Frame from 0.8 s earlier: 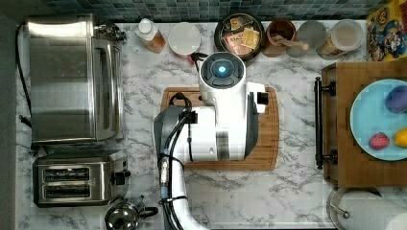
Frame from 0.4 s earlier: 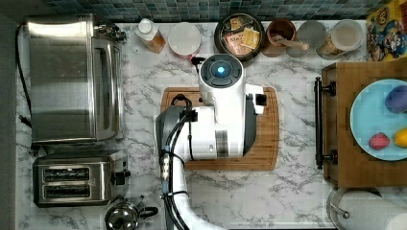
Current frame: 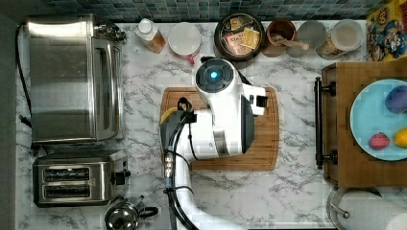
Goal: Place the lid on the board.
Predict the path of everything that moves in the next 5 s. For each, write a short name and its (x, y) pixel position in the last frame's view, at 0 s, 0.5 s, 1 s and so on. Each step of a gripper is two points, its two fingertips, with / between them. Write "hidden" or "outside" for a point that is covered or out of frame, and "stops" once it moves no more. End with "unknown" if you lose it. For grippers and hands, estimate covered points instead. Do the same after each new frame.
round wooden lid: hidden hidden (259, 141) (259, 132) stops
gripper: (239, 122)/(234, 116) (257, 130)/(255, 125) (260, 139)/(258, 135) (261, 139)/(254, 123) (257, 139)/(246, 114) (254, 142)/(242, 118) (255, 143)/(242, 120) (254, 145)/(242, 122) (251, 145)/(239, 122) (254, 145)/(242, 123) (251, 143)/(239, 121)

